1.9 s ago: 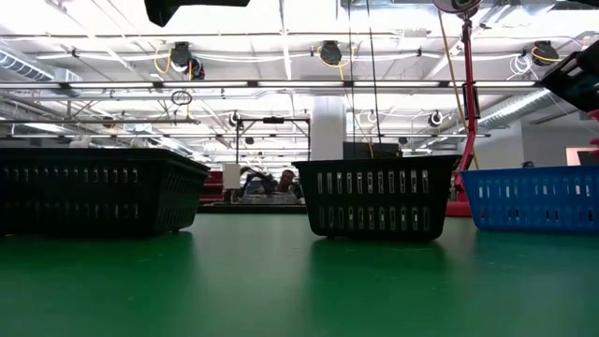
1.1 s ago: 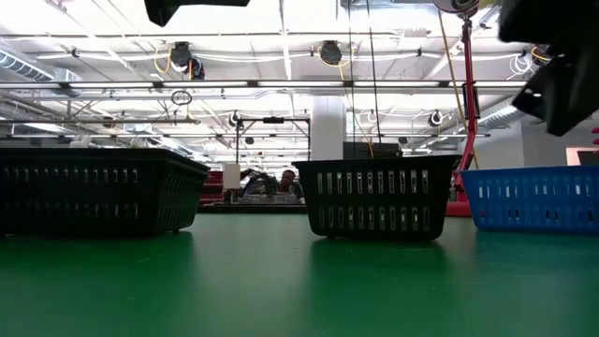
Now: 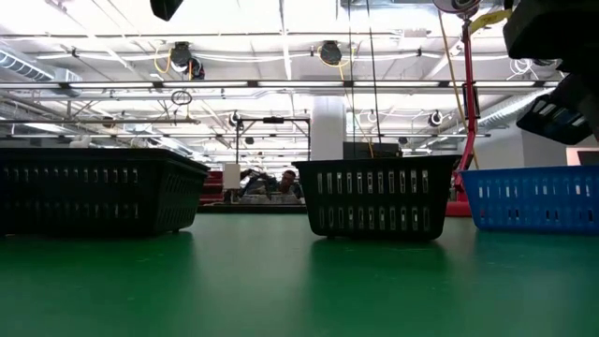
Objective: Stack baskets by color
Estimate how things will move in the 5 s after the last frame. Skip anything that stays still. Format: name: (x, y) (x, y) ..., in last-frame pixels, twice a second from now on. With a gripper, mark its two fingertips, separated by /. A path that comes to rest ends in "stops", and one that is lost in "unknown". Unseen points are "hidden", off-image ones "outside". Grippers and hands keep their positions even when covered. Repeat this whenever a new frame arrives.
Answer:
black slotted basket: (376, 198) (376, 198) (376, 198) (376, 198) (376, 198) (376, 198) (376, 198) (376, 198) (375, 198) (371, 197) (334, 164)
robot's left gripper: outside outside (280, 29)/(288, 1) (340, 80)/(352, 67) (374, 138)/(378, 135) (354, 149)/(365, 144) (314, 164)/(333, 157) (310, 170)/(337, 159) (318, 174)/(338, 165) (312, 183)/(333, 175) (333, 182)/(335, 181)
robot's right gripper: outside (550, 114)/(549, 115) (498, 97)/(498, 97) (446, 94)/(445, 94) (441, 97)/(441, 97) (456, 111)/(456, 111) (467, 97)/(466, 98) stops

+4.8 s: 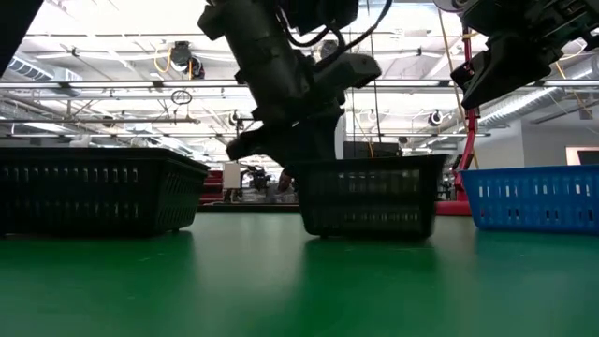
black slotted basket: (367, 197) (286, 115) (205, 34) (158, 14) (134, 35) (110, 56) (102, 108) (102, 136) (104, 157) (101, 169) (100, 178)
robot's left gripper: (324, 194)/(336, 190) (344, 115)/(345, 114) (246, 5)/(246, 5) outside (148, 12)/(147, 11) (172, 67)/(171, 66) (166, 119)/(165, 119) (170, 127)/(169, 126) (178, 137)/(171, 131) (155, 158)/(153, 157) (161, 166)/(156, 163)

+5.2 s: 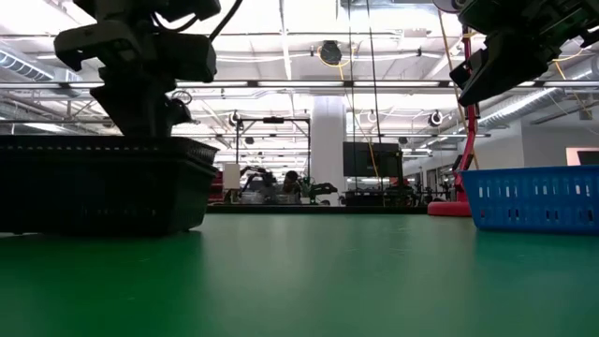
blue slotted basket: (547, 199) (547, 199) (547, 199) (547, 199) (547, 199) (564, 184) (585, 164) (576, 189) (558, 187) (534, 167) (510, 146)
robot's left gripper: (165, 168)/(155, 162) (178, 153)/(169, 142) (223, 117)/(221, 109) (256, 76)/(253, 65) (259, 74)/(253, 66) (263, 79)/(259, 71) (263, 79)/(260, 71) (262, 78)/(259, 69) (262, 78)/(259, 69) (262, 78)/(259, 69) (282, 54)/(284, 46)
robot's right gripper: (463, 92)/(463, 92) (459, 87)/(459, 87) (465, 90)/(465, 90) (569, 107)/(569, 107) outside outside outside outside outside outside (560, 126)/(559, 125)

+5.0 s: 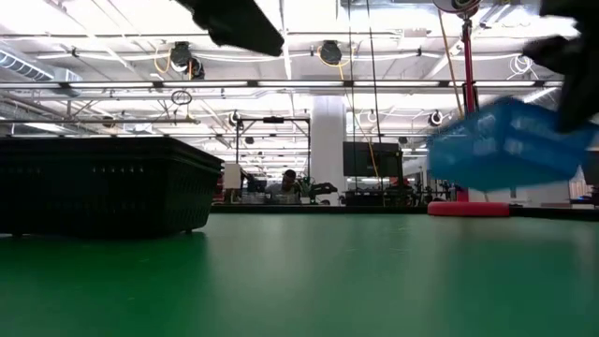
blue slotted basket: (510, 146) (424, 124) (371, 110) (369, 110) (369, 112) (367, 110) (329, 110) (275, 111) hidden hidden hidden
robot's left gripper: (282, 54)/(284, 46) (320, 17)/(330, 5) (332, 75)/(351, 72) (332, 97)/(344, 90) (330, 106)/(340, 97) (329, 111)/(336, 105) (324, 109)/(325, 108) (281, 36)/(281, 36) outside outside outside
robot's right gripper: (560, 126)/(559, 125) (441, 93)/(441, 93) (421, 106)/(420, 106) (420, 105)/(419, 105) (421, 107)/(421, 106) (421, 107)/(420, 106) (415, 93)/(406, 86) outside outside outside outside

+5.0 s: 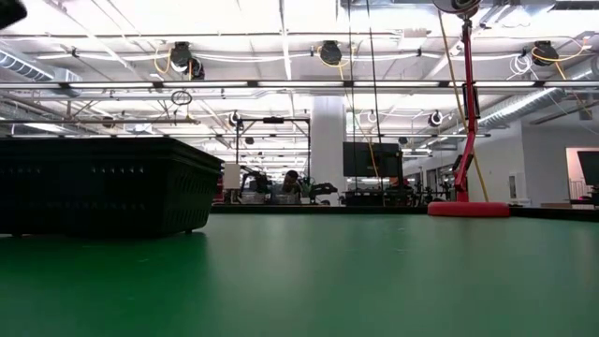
robot's left gripper: outside outside outside outside outside (136, 138)/(135, 138) (114, 175)/(112, 175) (98, 173)/(97, 173) (191, 72)/(191, 71) (213, 13)/(212, 12) (196, 58)/(195, 57)
robot's right gripper: outside outside outside outside outside (446, 4)/(444, 5) (455, 12)/(453, 13) (455, 12)/(453, 13) outside outside (476, 47)/(475, 47)

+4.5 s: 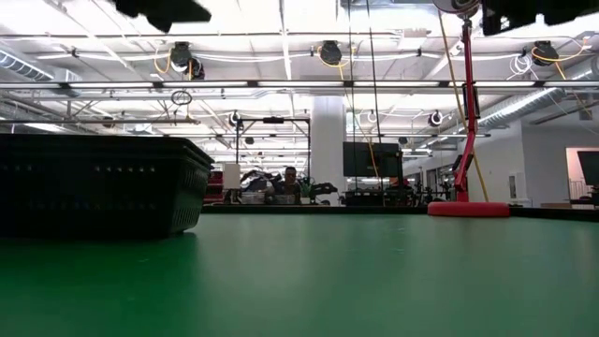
robot's left gripper: (213, 13)/(212, 12) (196, 58)/(195, 57) (179, 85)/(178, 85) (173, 87)/(172, 87) (158, 90)/(157, 89) (154, 89)/(154, 88) (154, 92)/(153, 92) (149, 107)/(148, 107) (134, 66)/(134, 66) (133, 72)/(133, 72) (135, 73)/(132, 72)
robot's right gripper: outside (476, 47)/(475, 47) (469, 69)/(468, 69) (478, 55)/(477, 55) (488, 55)/(487, 56) (479, 73)/(478, 74) (475, 86)/(474, 86) stops

